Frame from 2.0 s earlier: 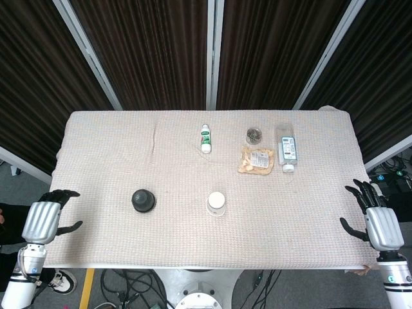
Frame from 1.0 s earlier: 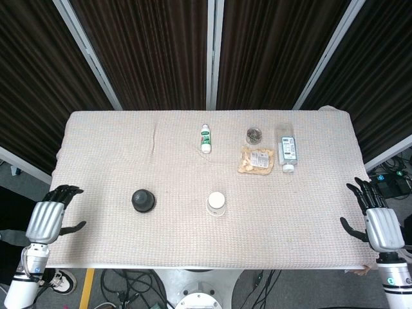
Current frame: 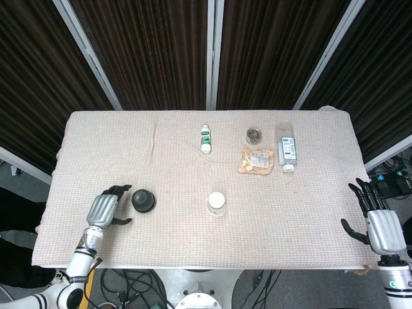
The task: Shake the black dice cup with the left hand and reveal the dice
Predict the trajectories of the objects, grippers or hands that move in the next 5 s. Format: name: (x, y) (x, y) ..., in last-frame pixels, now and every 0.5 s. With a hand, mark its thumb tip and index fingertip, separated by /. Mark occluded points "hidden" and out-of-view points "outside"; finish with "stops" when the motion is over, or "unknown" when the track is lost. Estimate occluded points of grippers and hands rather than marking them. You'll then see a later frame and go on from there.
black dice cup cover: (143, 200) (143, 200) (143, 200) (145, 200) (144, 181) (151, 154) (153, 158) (144, 143) (162, 176) (190, 212) (152, 162)
black dice cup base: (144, 201) (144, 201) (144, 201) (145, 201) (144, 182) (153, 155) (154, 159) (145, 145) (163, 177) (191, 213) (152, 163)
left hand: (131, 220)/(131, 187) (145, 219)/(145, 186) (149, 215)/(149, 183) (151, 212)/(151, 182) (149, 195)/(151, 168) (158, 169)/(160, 140) (158, 174)/(161, 145) (151, 159)/(152, 129) (164, 193)/(173, 165) (188, 230)/(205, 203) (153, 178)/(161, 151)

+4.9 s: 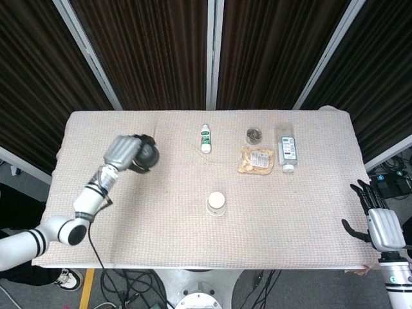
black dice cup cover: (146, 154) (173, 191) (149, 155) (162, 172) (169, 166) (140, 142) (179, 197) (168, 198) (153, 189) (153, 193) (155, 194)
black dice cup base: (147, 156) (174, 192) (150, 156) (162, 173) (170, 168) (141, 143) (180, 198) (169, 199) (153, 191) (154, 194) (156, 196)
left hand: (147, 171)/(154, 143) (173, 208)/(185, 182) (151, 171)/(158, 143) (162, 188)/(172, 161) (170, 183)/(179, 156) (142, 159)/(149, 130) (178, 214)/(192, 186) (169, 214)/(181, 187) (155, 205)/(163, 177) stops

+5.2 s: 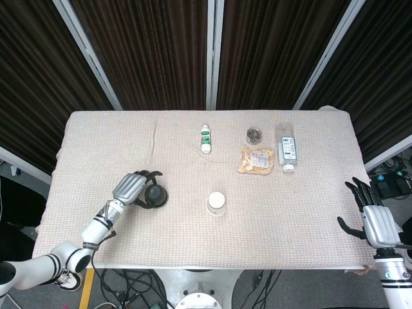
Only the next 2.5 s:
black dice cup cover: (155, 195) (155, 191) (136, 174) (129, 176) stops
left hand: (153, 207)/(162, 174) (154, 203)/(161, 174) (135, 187)/(141, 158) (127, 188)/(135, 153) (105, 196)/(103, 160) (74, 218)/(67, 181)

